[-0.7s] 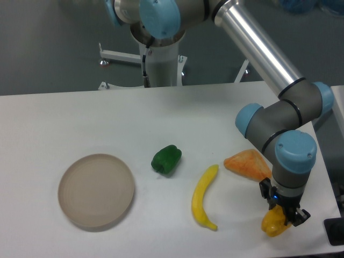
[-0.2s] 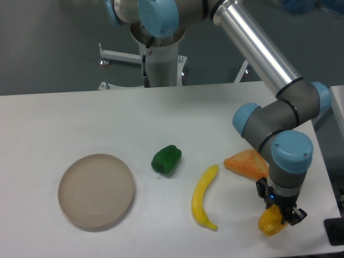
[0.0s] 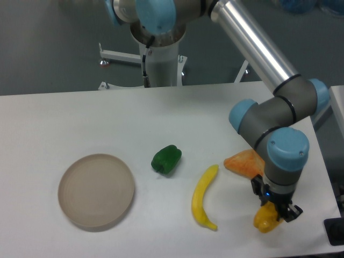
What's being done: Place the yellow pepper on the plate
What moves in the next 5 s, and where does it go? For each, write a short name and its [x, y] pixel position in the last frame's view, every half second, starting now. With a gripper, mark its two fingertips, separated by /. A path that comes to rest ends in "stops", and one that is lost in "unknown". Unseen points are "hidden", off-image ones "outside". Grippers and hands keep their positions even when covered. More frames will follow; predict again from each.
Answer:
yellow pepper: [268, 217] [213, 192] [156, 175] [113, 175] [96, 180] [95, 183] stops
gripper: [279, 218]/[270, 210] [236, 186]/[226, 178] [165, 170]/[155, 163] [115, 167]/[106, 161] [99, 178]/[89, 172] [99, 180]/[90, 174] [101, 181]/[88, 174] [106, 184]/[81, 170] [136, 187]/[108, 173] [188, 185]/[161, 170] [211, 189]/[184, 173]

